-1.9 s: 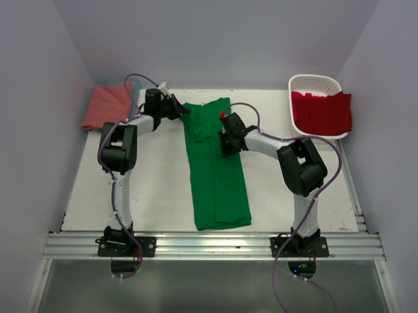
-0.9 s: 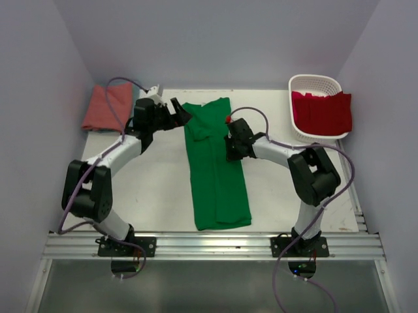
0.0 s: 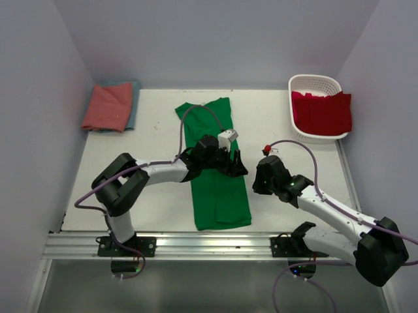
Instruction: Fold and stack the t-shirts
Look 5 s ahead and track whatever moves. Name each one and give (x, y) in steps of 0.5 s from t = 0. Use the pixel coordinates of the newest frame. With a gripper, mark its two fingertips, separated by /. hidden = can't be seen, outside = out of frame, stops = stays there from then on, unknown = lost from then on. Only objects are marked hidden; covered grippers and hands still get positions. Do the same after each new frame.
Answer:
green t-shirt: (215, 164) (215, 164) (215, 164) (215, 161) (214, 157) (214, 155) stops
robot's left gripper: (237, 167)/(247, 172) (241, 179)/(242, 180) (238, 195)/(238, 195) (239, 192)/(239, 192) (236, 182)/(236, 182) (234, 174)/(234, 174) (230, 176)/(230, 176) stops
robot's right gripper: (253, 186)/(256, 186) (254, 196)/(256, 196) (250, 200)/(254, 200) (246, 205)/(246, 205) (247, 210)/(247, 210) (246, 212)/(256, 214) (248, 193)/(262, 194) (243, 184)/(255, 184) (238, 185)/(245, 185) (238, 197)/(243, 197) (244, 203)/(245, 203)

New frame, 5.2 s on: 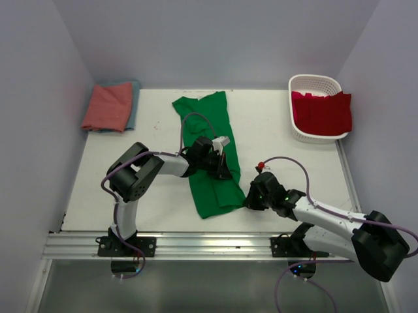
robot's left gripper: (231, 176)/(231, 176) (232, 179)/(232, 179) (228, 173)/(228, 173) (225, 175)/(225, 175) (220, 179)/(220, 179) (199, 183)/(204, 185) (188, 209)/(193, 210) (183, 213)/(191, 214) (183, 214)/(195, 215) (174, 215)/(190, 214) (188, 218)/(191, 218)
robot's right gripper: (244, 204)/(244, 204) (234, 230)/(235, 230) (232, 219)/(244, 217) (250, 190)/(259, 190) (235, 192)/(243, 191) (232, 201)/(239, 200) (230, 204)/(237, 203) (226, 214)/(230, 213) (229, 214)/(230, 214) (232, 214)/(233, 214) (233, 214)/(233, 214)

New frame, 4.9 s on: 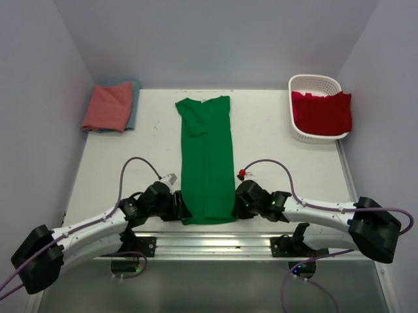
green t-shirt: (206, 160) (206, 163) (207, 162) (207, 151) (206, 145) (206, 142) (206, 140) (206, 138) (206, 138) (206, 139) (211, 166)
robot's left gripper: (182, 217)/(190, 216) (189, 221)/(189, 221) (190, 210)/(190, 210) (185, 191)/(185, 191) (182, 172)/(182, 172) (184, 150)/(184, 150) (160, 114)/(178, 110) (187, 147)/(198, 147) (218, 150)/(225, 152) (219, 158)/(224, 159) (222, 188)/(225, 190)
robot's right gripper: (232, 214)/(233, 214) (233, 215)/(234, 215) (232, 215)/(233, 215) (236, 184)/(237, 184) (231, 169)/(231, 168) (226, 144)/(227, 144) (226, 115)/(246, 117) (231, 140)/(231, 140) (224, 142)/(224, 142) stops

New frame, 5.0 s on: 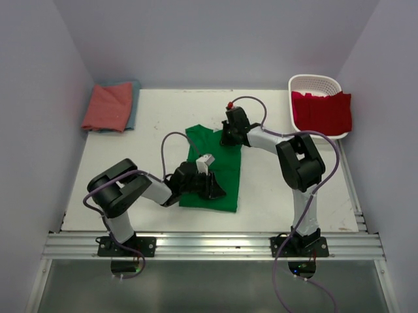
green t-shirt: (212, 169) (214, 175) (213, 174) (209, 166) (204, 157) (202, 151) (206, 155) (208, 161) (209, 163) stops
robot's left gripper: (222, 191)/(225, 193) (222, 198)/(226, 199) (221, 195)/(224, 196) (218, 196)/(221, 196) (214, 200)/(217, 201) (214, 203)/(216, 204) (213, 172)/(216, 173) (205, 177)/(205, 177) (233, 175)/(234, 175) (224, 193)/(224, 193) (217, 187)/(217, 187)
robot's right gripper: (221, 142)/(221, 142) (225, 141)/(225, 141) (226, 182)/(226, 182) (217, 176)/(217, 176) (222, 154)/(222, 154) (222, 144)/(222, 144) (225, 148)/(225, 148) (232, 162)/(232, 162) (232, 166)/(232, 166) stops

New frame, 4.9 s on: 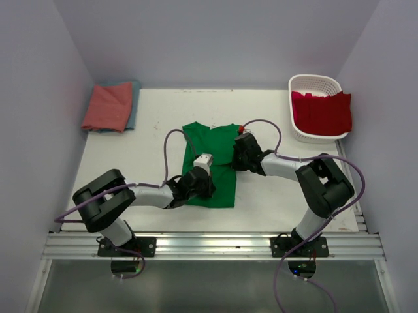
green t-shirt: (210, 165) (211, 175) (211, 179) (213, 184) (216, 190) (211, 186) (195, 168) stops
robot's left gripper: (215, 188)/(215, 188) (231, 196)/(231, 196) (238, 204)/(238, 204) (240, 205)/(240, 205) (247, 222)/(247, 222) (234, 215)/(234, 215) (209, 189)/(209, 189) (197, 188)/(207, 191) (173, 204)/(190, 203) (179, 204)/(194, 202) (186, 208)/(186, 208)
robot's right gripper: (232, 166)/(232, 166) (233, 165)/(233, 165) (232, 164)/(232, 164) (225, 161)/(225, 161) (225, 125)/(225, 125) (252, 140)/(252, 140) (252, 178)/(252, 178) (235, 182)/(235, 182) (227, 191)/(234, 190) (224, 193)/(230, 193) (228, 196)/(228, 196)

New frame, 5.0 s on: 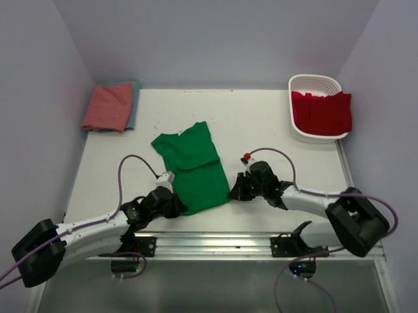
green t-shirt: (192, 168) (210, 177) (217, 177) (214, 166) (209, 147) (209, 147) (209, 147) (210, 148) (213, 149) (189, 130) (163, 110)
robot's left gripper: (186, 208)/(186, 208) (196, 212)/(196, 212) (197, 195)/(197, 195) (189, 159)/(189, 159) (174, 122)/(195, 122) (172, 134)/(192, 134) (170, 152)/(187, 149) (183, 151)/(197, 148) (205, 154)/(216, 152) (205, 161)/(206, 161) (167, 115)/(167, 115)
robot's right gripper: (228, 196)/(228, 196) (243, 206)/(243, 206) (250, 191)/(250, 191) (239, 146)/(239, 146) (223, 120)/(243, 120) (223, 127)/(233, 126) (219, 146)/(219, 146) (219, 150)/(219, 150) (219, 151)/(219, 151) (221, 154)/(221, 154) (233, 148)/(233, 148)

